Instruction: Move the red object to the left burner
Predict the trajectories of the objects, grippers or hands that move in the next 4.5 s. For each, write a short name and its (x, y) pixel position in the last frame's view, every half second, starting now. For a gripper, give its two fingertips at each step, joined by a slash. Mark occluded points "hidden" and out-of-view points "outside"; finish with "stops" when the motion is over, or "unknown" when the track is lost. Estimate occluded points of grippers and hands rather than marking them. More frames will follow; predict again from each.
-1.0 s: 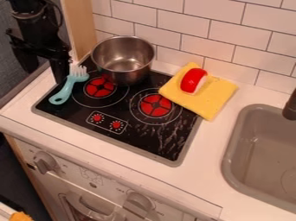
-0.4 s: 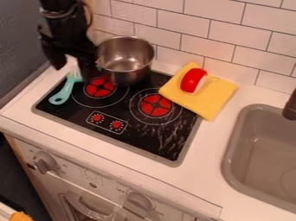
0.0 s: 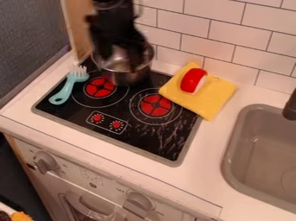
red and white toy sushi: (194, 81) (194, 81) (194, 81) (195, 82) (193, 78) (159, 78) (108, 88) (86, 96) (83, 103) (81, 107)
black robot gripper: (105, 59)/(134, 71) (158, 57)/(188, 68) (179, 72)/(206, 83) (182, 83)/(208, 93) (181, 81)/(201, 89) (148, 80)/(169, 89) (97, 88)/(119, 99) (73, 93)/(96, 104) (68, 94)/(93, 106) (63, 96)/(90, 108)

